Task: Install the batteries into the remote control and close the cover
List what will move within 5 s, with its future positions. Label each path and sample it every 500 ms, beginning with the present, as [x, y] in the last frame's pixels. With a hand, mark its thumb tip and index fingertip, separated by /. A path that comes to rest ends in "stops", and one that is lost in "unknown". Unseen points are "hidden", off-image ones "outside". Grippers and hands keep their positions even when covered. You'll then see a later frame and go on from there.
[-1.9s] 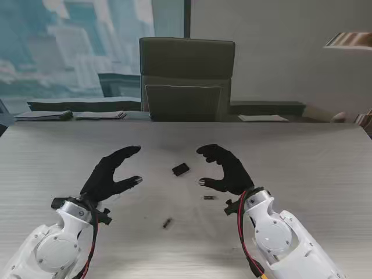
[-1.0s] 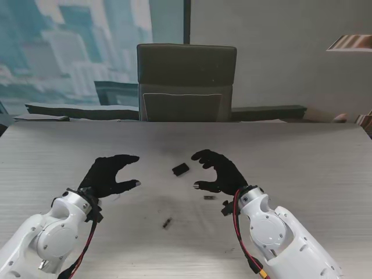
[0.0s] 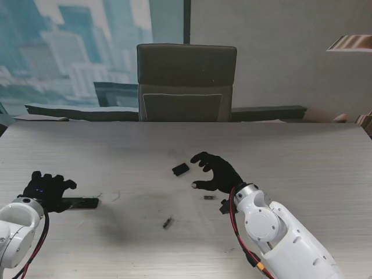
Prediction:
black remote control: [75, 203] [75, 203] [75, 203] [77, 201] [108, 198] [141, 195] [156, 195] [160, 196] stops
left robot hand: [70, 205]/[76, 187] [67, 209]/[75, 188] [66, 210]/[76, 188] [70, 207]/[79, 188] [108, 204]/[116, 185] [144, 200]/[152, 181] [159, 199]/[168, 181] [161, 200]/[169, 182] [157, 201]/[165, 183] [150, 202]/[157, 183] [145, 203]/[152, 184]
right robot hand: [192, 185]/[191, 161] [193, 183]/[193, 161] [194, 182]/[194, 160] [196, 181]/[197, 159] [198, 180]/[199, 158] [199, 179]/[200, 157] [199, 178]/[200, 157] [199, 178]/[200, 158] [199, 178]/[201, 158] [199, 177]/[201, 158] [200, 182]/[202, 166]

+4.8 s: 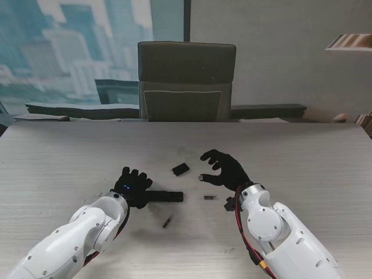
small black battery: [209, 198] [209, 198] [209, 198] [209, 198] [209, 198] [204, 195] [192, 189] [181, 187] [178, 189] [175, 191] [174, 191]
right robot hand: [199, 177]/[201, 159] [203, 190]/[203, 177] [208, 200]/[206, 189] [210, 201]/[207, 193] [210, 201]/[208, 194] [205, 198]/[202, 191] [194, 193]/[191, 185] [184, 191]/[180, 183] [180, 192]/[176, 185] [178, 193]/[174, 185] [176, 193]/[172, 185]

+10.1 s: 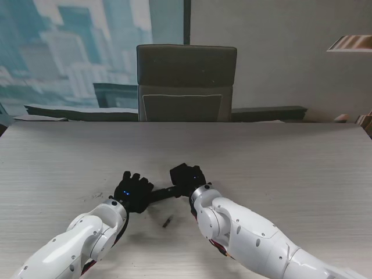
right robot hand: [175, 191]/[173, 183] [176, 186]/[177, 176] [175, 186]/[179, 176] [175, 186]/[179, 177] [175, 187]/[178, 177] stops

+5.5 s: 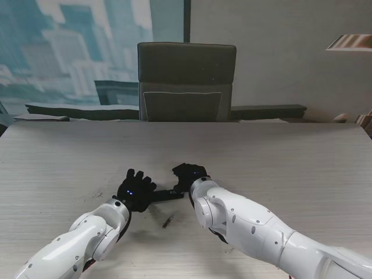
right robot hand: [174, 188]/[177, 175] [174, 186]/[178, 174] [174, 188]/[180, 177] [174, 190]/[178, 178] [174, 190]/[178, 178] [174, 189]/[178, 177] [173, 190]/[177, 177] [171, 191]/[175, 176] [169, 190]/[173, 175] [167, 190]/[169, 175] [170, 188]/[174, 175]

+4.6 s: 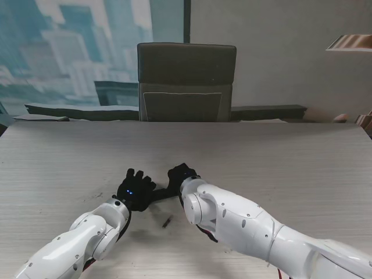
small black battery: [167, 223] [167, 223] [167, 223] [167, 223] [167, 223] [167, 223] [167, 223] [167, 222] [169, 218] [173, 214] [180, 209]
right robot hand: [166, 190]/[169, 175] [171, 188]/[176, 175] [176, 192]/[177, 180] [176, 189]/[180, 178] [173, 199]/[174, 188] [171, 210]/[169, 199] [170, 219]/[165, 209] [169, 226]/[164, 218] [169, 222]/[166, 213] [173, 219]/[170, 210] [180, 213]/[177, 204]

